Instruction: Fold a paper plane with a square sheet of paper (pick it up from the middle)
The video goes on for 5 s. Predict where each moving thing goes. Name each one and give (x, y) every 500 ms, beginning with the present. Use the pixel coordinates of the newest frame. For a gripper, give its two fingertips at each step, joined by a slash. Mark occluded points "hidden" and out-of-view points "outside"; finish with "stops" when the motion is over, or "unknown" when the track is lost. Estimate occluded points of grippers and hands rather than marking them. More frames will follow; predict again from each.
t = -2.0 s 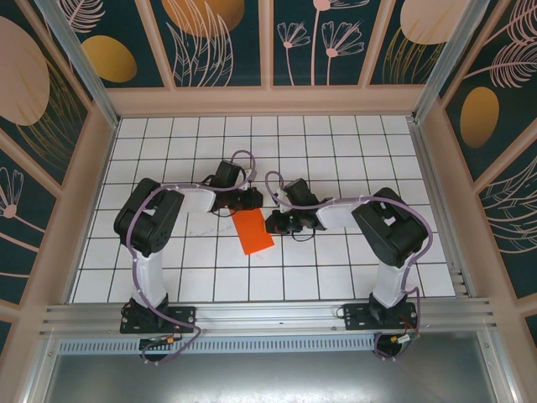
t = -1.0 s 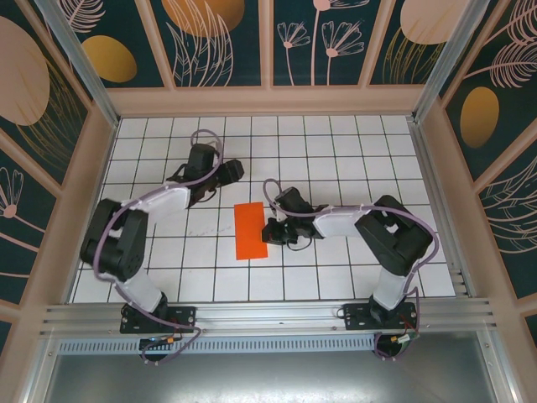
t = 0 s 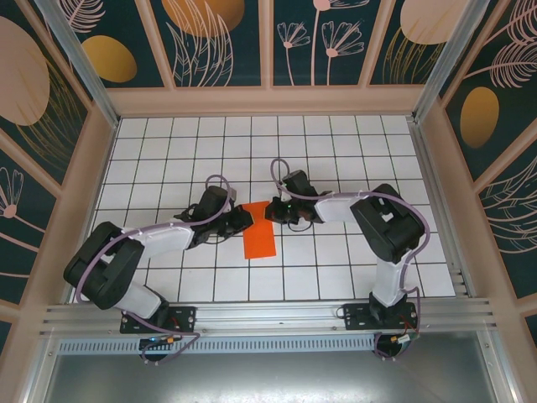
robot's left gripper: (251, 221)/(252, 221) (257, 234)/(257, 234) (257, 233)/(257, 233) (254, 231)/(259, 229) (227, 221)/(248, 210) (222, 237)/(244, 225) (231, 247)/(246, 236) (236, 251)/(250, 241) (239, 250)/(251, 242) (242, 250)/(254, 242) (246, 246)/(255, 240)
robot's right gripper: (265, 216)/(266, 216) (264, 214)/(264, 214) (265, 209)/(265, 209) (275, 190)/(275, 190) (259, 218)/(262, 219) (258, 231)/(263, 233) (260, 214)/(264, 215) (262, 212)/(265, 213) stops

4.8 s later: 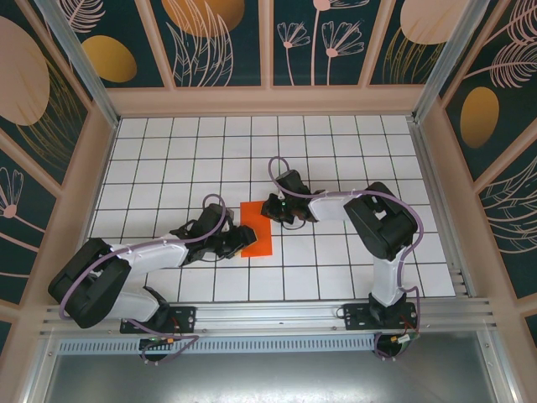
robot's left gripper: (245, 247)/(255, 240) (246, 247)/(254, 241) (247, 246)/(254, 241) (254, 240)/(262, 235) (257, 236)/(269, 228) (260, 233)/(270, 226) (261, 233)/(268, 229) (262, 234)/(267, 230) (261, 230)/(266, 227) (262, 232)/(267, 230) (263, 235)/(267, 232)
robot's right gripper: (264, 212)/(266, 213) (264, 210)/(265, 211) (263, 227)/(263, 228) (263, 228)/(264, 228) (267, 226)/(269, 227) (277, 219)/(282, 222) (272, 220)/(277, 222) (270, 225)/(272, 225) (271, 229)/(271, 229) stops

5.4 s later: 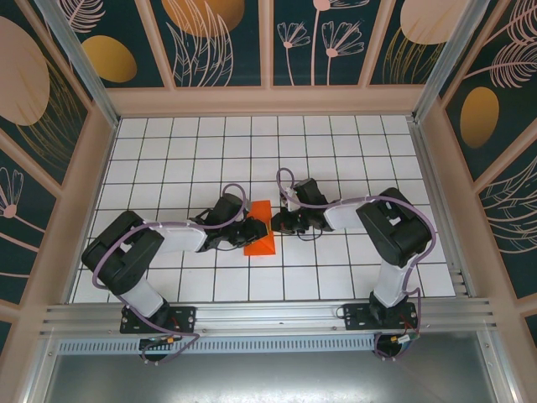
robot's left gripper: (263, 235)/(268, 233) (264, 236)/(268, 234) (264, 236)/(269, 234) (264, 237)/(268, 235) (264, 238)/(268, 236) (264, 238)/(268, 236) (264, 239)/(267, 237) (264, 239)/(266, 237) (264, 225)/(267, 223) (260, 230)/(261, 229) (258, 234)/(259, 234)

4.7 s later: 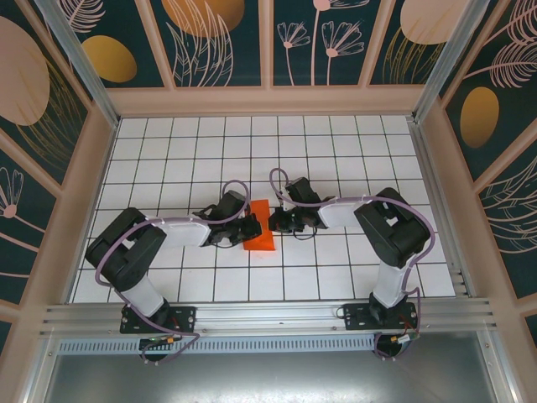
robot's left gripper: (259, 232)/(260, 231) (258, 234)/(259, 234) (258, 234)/(259, 234) (258, 234)/(259, 234) (258, 234)/(259, 234) (258, 234)/(259, 234) (258, 234)/(259, 234) (259, 234)/(259, 234) (258, 233)/(258, 232) (265, 240)/(266, 240) (265, 241)/(265, 241)
robot's right gripper: (269, 228)/(269, 228) (264, 227)/(264, 227) (260, 236)/(261, 236) (267, 243)/(267, 243) (265, 244)/(266, 244) (269, 248)/(269, 248) (278, 252)/(278, 252) (271, 244)/(271, 244) stops

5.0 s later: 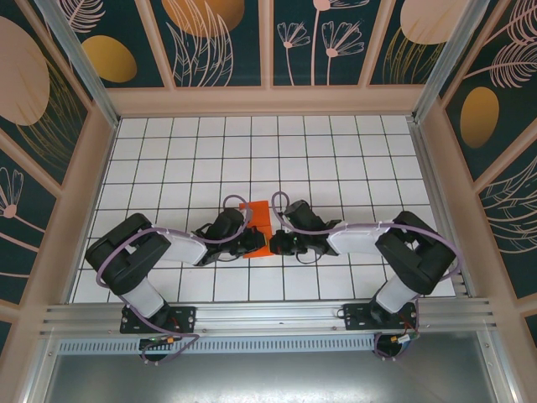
robot's left gripper: (265, 241)/(265, 241) (264, 240)/(265, 240) (253, 230)/(253, 230) (238, 221)/(239, 220) (247, 220)/(247, 220) (251, 230)/(252, 230) (252, 229)/(253, 229) (252, 229)/(252, 228) (253, 218)/(258, 216) (229, 212)/(249, 199) (231, 219)/(250, 207)
robot's right gripper: (271, 248)/(271, 248) (272, 251)/(272, 251) (272, 251)/(273, 251) (272, 251)/(272, 251) (263, 239)/(263, 239) (259, 239)/(260, 239) (260, 241)/(260, 241) (272, 253)/(272, 253) (277, 222)/(284, 224) (273, 221)/(282, 223) (268, 228)/(272, 229)

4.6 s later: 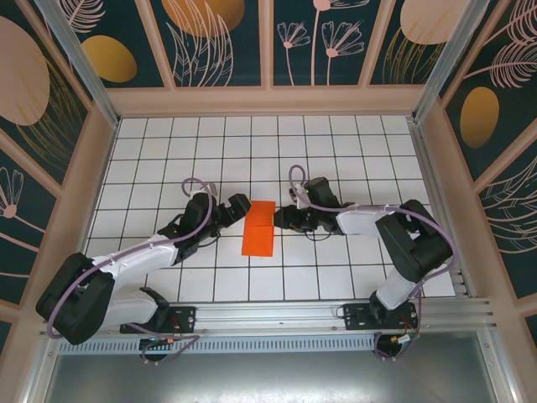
orange folded paper: (259, 228) (260, 228) (260, 227) (260, 227) (260, 226) (261, 225) (258, 210) (235, 188) (213, 193) (229, 200) (246, 208)
robot's left gripper: (227, 214)/(247, 201) (232, 221)/(251, 209) (242, 227)/(255, 217) (245, 232)/(255, 223) (254, 227)/(262, 222) (260, 226)/(265, 224) (261, 219)/(261, 218) (235, 177)/(236, 177) (222, 197)/(223, 197) (245, 205)/(249, 206) (266, 188)/(291, 188)
robot's right gripper: (273, 222)/(281, 224) (268, 229)/(271, 230) (271, 228)/(272, 228) (274, 228)/(274, 228) (276, 228)/(276, 228) (275, 214)/(283, 218) (297, 183)/(309, 188) (304, 171)/(319, 177) (320, 176)/(339, 184) (321, 179)/(339, 187) (319, 181)/(337, 190)

